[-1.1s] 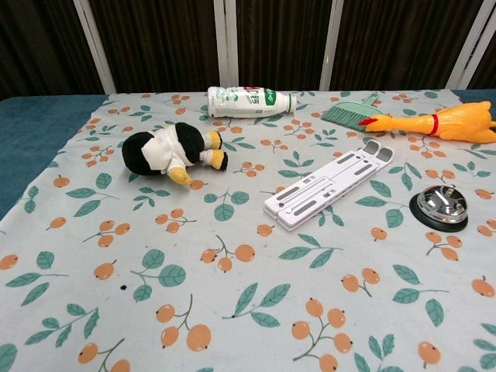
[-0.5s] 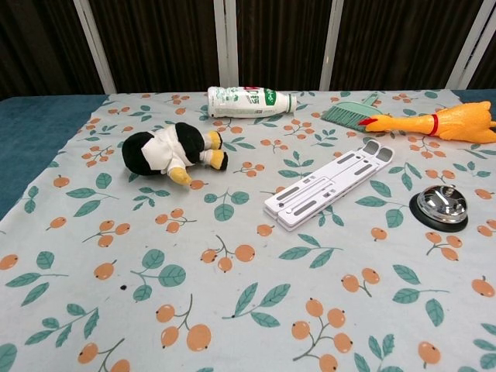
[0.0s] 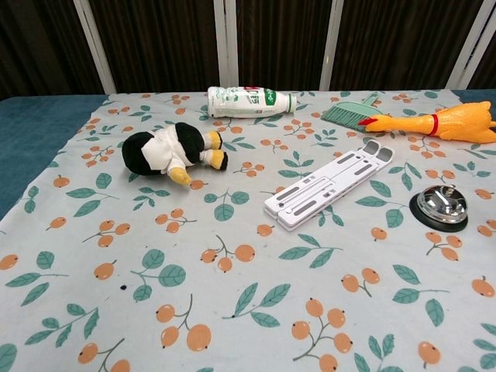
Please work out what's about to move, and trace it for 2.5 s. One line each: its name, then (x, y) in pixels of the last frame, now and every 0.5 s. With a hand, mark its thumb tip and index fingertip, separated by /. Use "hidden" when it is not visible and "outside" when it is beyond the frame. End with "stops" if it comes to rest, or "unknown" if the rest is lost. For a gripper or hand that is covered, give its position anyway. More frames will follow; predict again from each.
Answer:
five-fingered robot hand: outside (456, 194)/(428, 152) (450, 200)/(419, 159) (439, 209)/(404, 170) (439, 219)/(404, 180) (448, 174)/(412, 133)

